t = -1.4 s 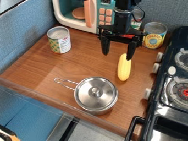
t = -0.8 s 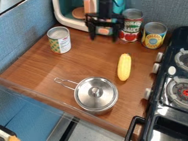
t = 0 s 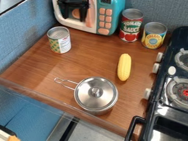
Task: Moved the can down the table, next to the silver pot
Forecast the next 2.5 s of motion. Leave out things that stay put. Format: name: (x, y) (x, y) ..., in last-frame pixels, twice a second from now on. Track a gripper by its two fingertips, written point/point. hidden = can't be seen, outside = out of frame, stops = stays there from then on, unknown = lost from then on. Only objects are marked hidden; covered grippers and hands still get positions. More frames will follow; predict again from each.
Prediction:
green and yellow patterned can: (59, 40) (59, 40) (59, 41) (58, 47) (55, 57) (54, 63)
black robot gripper: (65, 19)/(83, 21) (63, 22)/(78, 26) (61, 31)/(76, 37) (56, 36)/(72, 42) (53, 46)/(69, 51) (53, 52)/(69, 58)

